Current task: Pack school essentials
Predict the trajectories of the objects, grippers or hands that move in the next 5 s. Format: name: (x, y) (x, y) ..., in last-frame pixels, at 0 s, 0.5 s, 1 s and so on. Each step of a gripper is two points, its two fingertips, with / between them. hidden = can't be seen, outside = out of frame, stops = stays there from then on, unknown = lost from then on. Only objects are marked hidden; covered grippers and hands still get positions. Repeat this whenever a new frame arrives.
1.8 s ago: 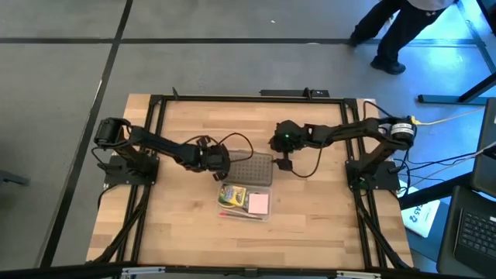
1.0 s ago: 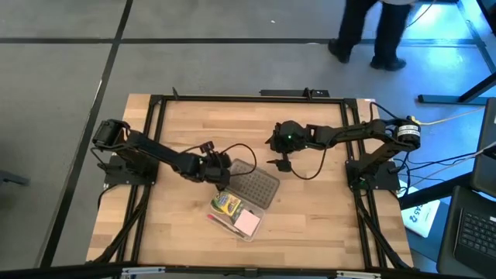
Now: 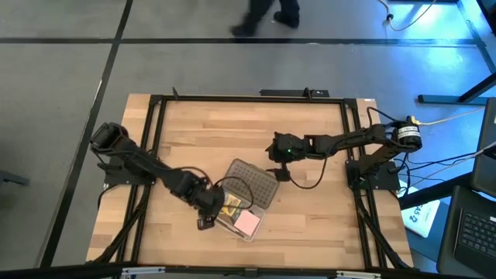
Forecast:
translucent gray pencil box: (243, 200) (243, 200) (243, 200) (243, 201) (242, 201) (241, 202) (241, 204) (240, 205) (240, 208) (237, 213) (234, 217)
robot's right gripper: (266, 171)/(265, 152) (271, 170)/(274, 152) (275, 171)/(278, 154) (275, 173)/(278, 155) (269, 178)/(270, 161) (270, 180)/(270, 162) (268, 181)/(268, 164) (266, 187)/(264, 169) (263, 191)/(258, 174) (260, 199)/(252, 182) (254, 207)/(244, 187)

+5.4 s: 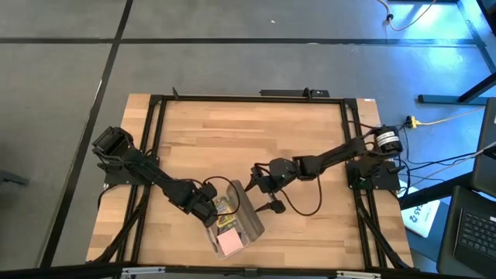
translucent gray pencil box: (233, 219) (228, 222) (227, 222) (225, 223) (222, 224) (221, 226) (219, 228) (219, 228) (226, 219) (234, 198) (236, 179)
robot's left gripper: (206, 204)/(209, 207) (206, 204)/(209, 207) (202, 203)/(205, 207) (196, 197)/(199, 200) (190, 184)/(192, 187) (191, 181)/(194, 185) (201, 195)/(203, 200) (208, 222)/(208, 228) (211, 222)/(212, 227) (225, 192)/(227, 196) (228, 171)/(230, 175)
robot's right gripper: (254, 212)/(244, 193) (249, 215)/(237, 196) (248, 216)/(237, 197) (245, 216)/(234, 196) (236, 216)/(224, 196) (230, 222)/(218, 204) (239, 213)/(229, 193) (246, 220)/(237, 199) (249, 220)/(241, 198) (256, 214)/(251, 191) (257, 216)/(253, 192)

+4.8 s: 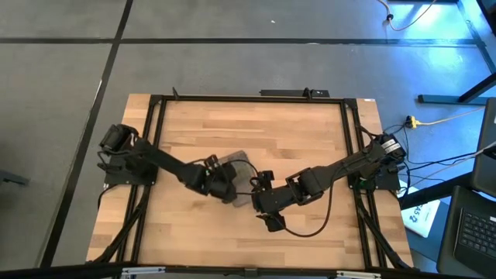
translucent gray pencil box: (236, 179) (235, 178) (235, 177) (235, 177) (238, 172) (248, 162) (256, 152) stops
robot's left gripper: (229, 174)/(231, 178) (221, 173)/(223, 177) (201, 163)/(203, 167) (201, 164)/(203, 168) (201, 164)/(204, 169) (202, 164)/(204, 169) (202, 164)/(204, 169) (210, 156)/(212, 160) (224, 143)/(225, 148) (231, 146)/(230, 150) (233, 147)/(232, 151)
robot's right gripper: (257, 216)/(253, 192) (254, 206)/(252, 181) (240, 217)/(236, 194) (243, 208)/(241, 188) (246, 204)/(246, 184) (250, 187)/(256, 168) (258, 176)/(266, 159) (260, 174)/(268, 156) (267, 183)/(276, 164) (266, 188)/(274, 170) (256, 188)/(262, 169)

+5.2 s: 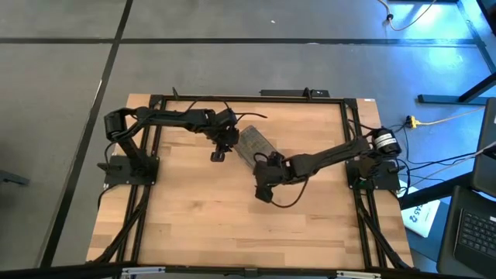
translucent gray pencil box: (257, 151) (254, 154) (252, 155) (252, 154) (251, 153) (245, 153) stops
robot's left gripper: (233, 147)/(232, 152) (233, 145)/(232, 149) (242, 139)/(240, 143) (239, 142)/(238, 146) (237, 147)/(237, 151) (233, 154)/(234, 159) (234, 155)/(234, 160) (218, 152)/(218, 154) (193, 162)/(193, 162) (185, 166)/(185, 166) (180, 167)/(180, 167)
robot's right gripper: (256, 186)/(263, 167) (256, 184)/(261, 172) (259, 177)/(260, 175) (260, 174)/(260, 174) (263, 170)/(264, 169) (267, 162)/(267, 161) (267, 159)/(267, 159) (279, 149)/(279, 149) (304, 161)/(304, 161) (314, 170)/(314, 170) (319, 170)/(319, 170)

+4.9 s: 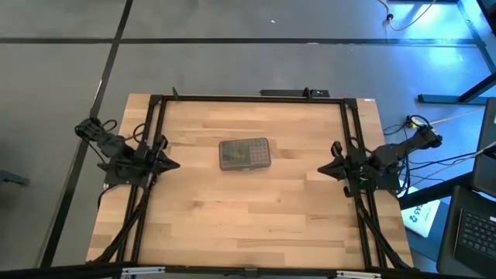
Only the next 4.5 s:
robot's left gripper: (180, 166)/(180, 166) (181, 169)/(181, 169) (189, 177)/(189, 177) stops

